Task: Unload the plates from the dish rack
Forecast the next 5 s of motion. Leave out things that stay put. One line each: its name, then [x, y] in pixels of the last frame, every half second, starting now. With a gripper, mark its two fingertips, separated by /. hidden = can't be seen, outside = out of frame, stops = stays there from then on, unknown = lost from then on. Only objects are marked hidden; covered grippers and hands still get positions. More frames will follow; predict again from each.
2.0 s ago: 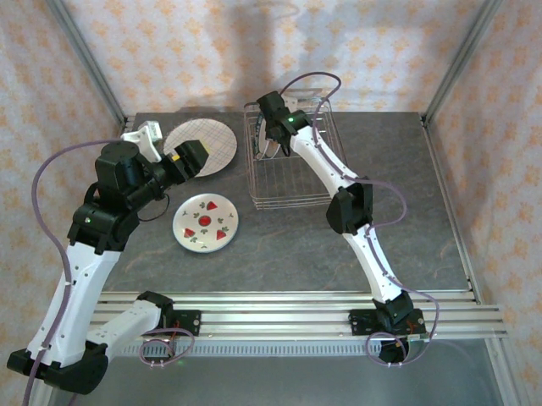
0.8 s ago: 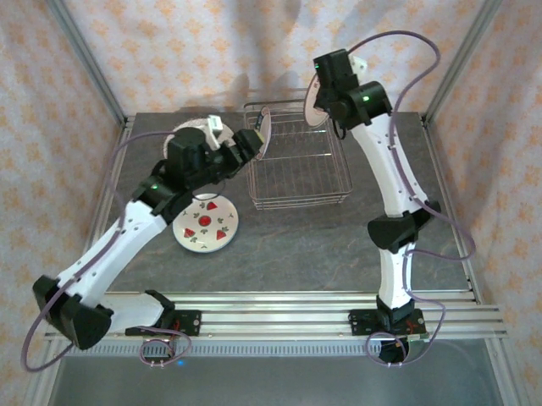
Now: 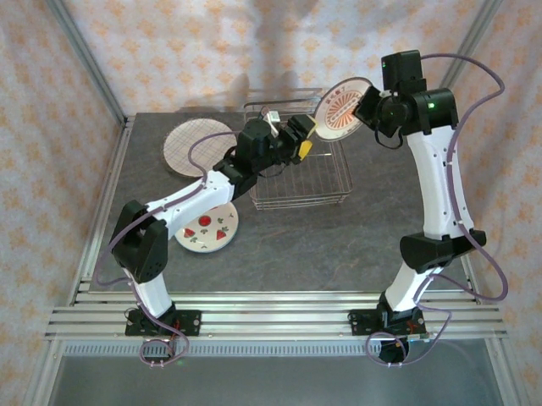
orange sunburst plate: [343, 109] [336, 117] [335, 115] [312, 108] [237, 138] [211, 194] [207, 214] [207, 216] stops
robot's left gripper: [310, 141]/[316, 123] [317, 139]/[320, 130] [315, 128]/[316, 127] [290, 121]/[290, 120] [218, 151]/[218, 150] [190, 210]/[190, 209] [193, 228]/[193, 227] [192, 228]/[192, 227] [192, 228]/[192, 228] [192, 229]/[192, 229] [192, 237]/[194, 231]
robot's right gripper: [362, 114]/[363, 114] [355, 121]/[356, 122] [351, 121]/[357, 126] [355, 110]/[375, 124] [308, 133]/[330, 124] [273, 177]/[289, 152] [264, 193]/[279, 165] stops

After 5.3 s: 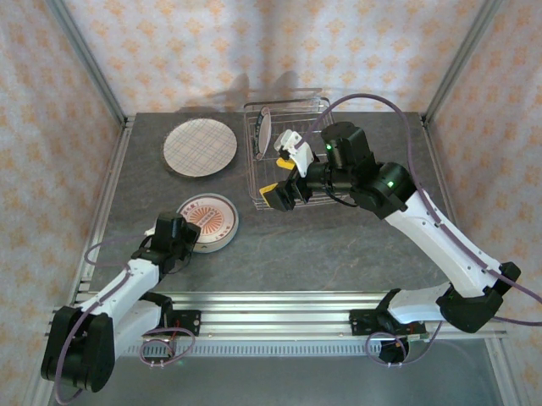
green-rimmed white plate: [263, 134] [263, 134] [263, 134] [263, 134] [263, 134] [263, 134] [263, 134] [262, 133] [262, 130] [270, 113] [285, 86]
robot's left gripper: [192, 238]/[196, 230] [191, 241]/[195, 232] [187, 242]/[194, 231] [184, 243]/[191, 233] [175, 232]/[185, 217] [180, 185]/[195, 171] [179, 176]/[195, 165] [163, 175]/[180, 164] [164, 175]/[181, 164] [164, 175]/[181, 163] [187, 162]/[200, 148]
robot's right gripper: [262, 191]/[278, 165] [262, 190]/[277, 164] [261, 189]/[277, 163] [259, 179]/[278, 156] [258, 133]/[286, 128] [266, 130]/[285, 132] [263, 132]/[274, 134] [262, 132]/[268, 133] [269, 130]/[271, 130] [269, 122]/[271, 122] [295, 90]/[297, 90]

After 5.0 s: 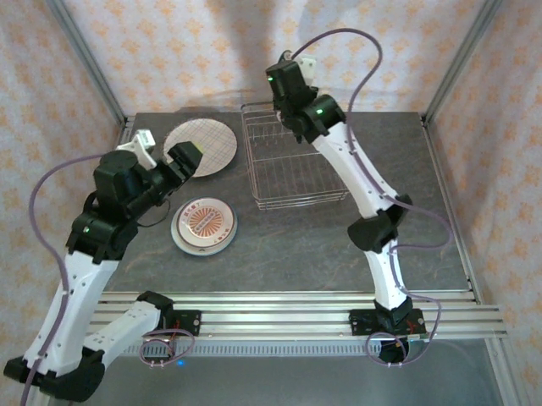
green-rimmed white plate: [285, 86] [307, 95] [318, 102] [313, 108] [308, 114] [288, 134] [246, 175] [204, 216] [204, 222] stops
robot's left gripper: [186, 163]/[199, 148] [251, 153]/[264, 139] [285, 144]/[296, 129] [297, 133]/[300, 128] [297, 122]/[297, 122] [254, 131]/[255, 131] [194, 183]/[194, 183] [188, 224]/[188, 224] [187, 232]/[188, 231] stops
robot's right gripper: [295, 90]/[297, 90] [333, 92]/[335, 92] [337, 114]/[339, 115] [333, 122]/[335, 123] [330, 116]/[340, 126] [331, 116]/[350, 130] [302, 160]/[321, 151] [286, 185]/[302, 165] stops

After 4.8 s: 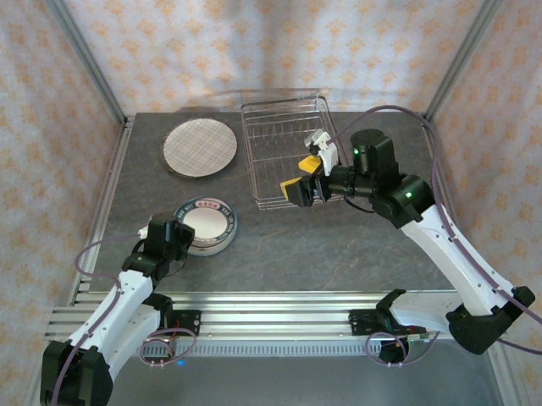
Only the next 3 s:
robot's left gripper: [189, 232]/[189, 230] [186, 240]/[191, 229] [185, 242]/[192, 231] [185, 244]/[193, 231] [172, 237]/[189, 214] [134, 205]/[155, 177] [129, 221]/[159, 208]
robot's right gripper: [283, 185]/[299, 166] [281, 184]/[298, 166] [281, 183]/[298, 165] [281, 183]/[298, 165] [287, 167]/[311, 153] [393, 153]/[424, 172] [371, 207]/[401, 215]

